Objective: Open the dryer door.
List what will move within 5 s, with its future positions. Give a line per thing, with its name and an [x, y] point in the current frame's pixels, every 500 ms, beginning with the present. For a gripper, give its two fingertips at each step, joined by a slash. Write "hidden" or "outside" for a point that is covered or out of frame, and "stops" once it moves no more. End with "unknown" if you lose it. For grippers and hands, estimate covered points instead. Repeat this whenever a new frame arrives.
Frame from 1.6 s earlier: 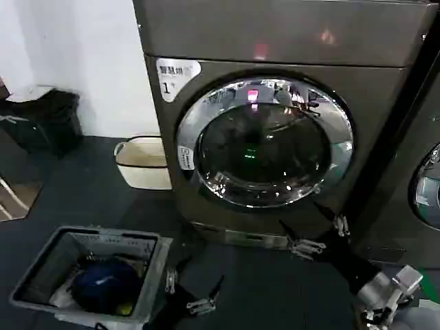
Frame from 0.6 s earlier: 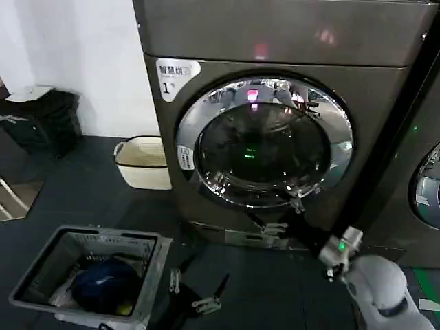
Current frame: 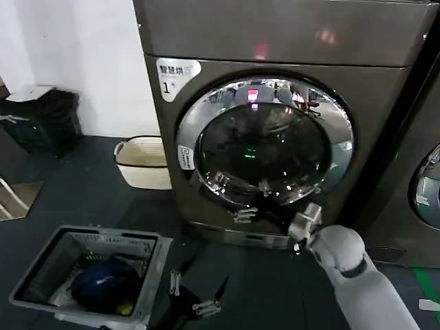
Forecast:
round chrome-rimmed glass dryer door: [265, 143] [265, 143] [265, 143] [264, 144] [264, 146] [263, 148] [262, 155] [261, 162] [264, 171] [269, 179] [275, 187]
left gripper: [196, 256]/[229, 276] [196, 257]/[228, 277] [195, 258]/[228, 278] [194, 258]/[226, 279] [192, 258]/[224, 279] [186, 257]/[218, 277] [160, 249]/[193, 268] [134, 241]/[168, 259] [120, 226]/[153, 239] [109, 208]/[144, 218] [120, 193]/[153, 206]
right gripper: [220, 204]/[244, 178] [205, 197]/[229, 170] [191, 189]/[213, 162] [183, 189]/[205, 160] [177, 190]/[198, 159] [173, 194]/[193, 161] [177, 214]/[194, 177] [180, 235]/[194, 192] [190, 260]/[202, 211] [204, 288]/[211, 233] [220, 314]/[223, 252]

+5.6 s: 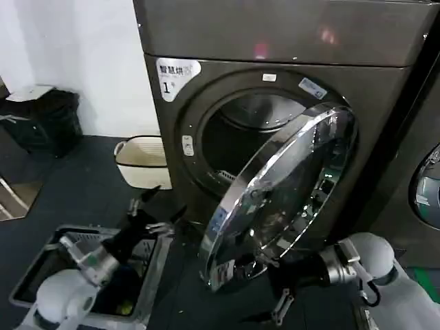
round chrome-rimmed glass dryer door: [280, 193] [280, 195] [286, 199] [291, 204] [297, 209] [327, 224] [360, 232] [372, 231] [384, 230] [396, 230] [408, 225]
left gripper: [161, 186]/[186, 206] [191, 195]/[210, 223] [205, 203]/[222, 235] [219, 212]/[235, 246] [232, 220]/[247, 257] [263, 238]/[278, 278] [285, 241]/[301, 280] [310, 242]/[327, 283] [336, 244]/[352, 287] [362, 245]/[378, 291] [400, 252]/[419, 300]
right gripper: [240, 321]/[242, 258] [265, 303]/[260, 253] outside outside outside outside outside outside outside outside outside

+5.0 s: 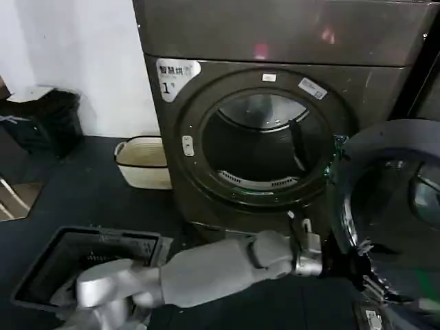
round chrome-rimmed glass dryer door: [408, 225] [413, 220] [417, 216] [419, 213] stops
left gripper: [400, 252]/[419, 300] [421, 247]/[438, 294] [412, 229]/[433, 272] [400, 216]/[420, 257] [398, 212]/[420, 252] [381, 207]/[402, 247] [353, 201]/[371, 241] [308, 199]/[324, 239] [242, 210]/[255, 246] [193, 220]/[196, 254] [161, 222]/[151, 256]

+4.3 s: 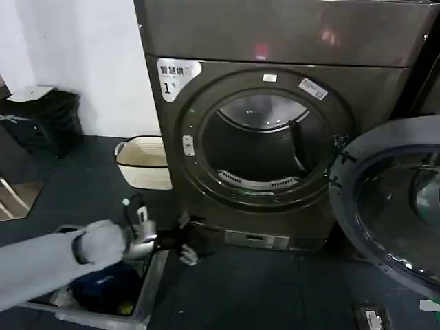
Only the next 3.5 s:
left gripper: [206, 219]/[214, 253] [174, 221]/[169, 255] [142, 224]/[124, 257] [125, 226]/[104, 258] [107, 230]/[87, 262] [91, 232]/[69, 265] [88, 234]/[66, 266] [87, 236]/[65, 267]

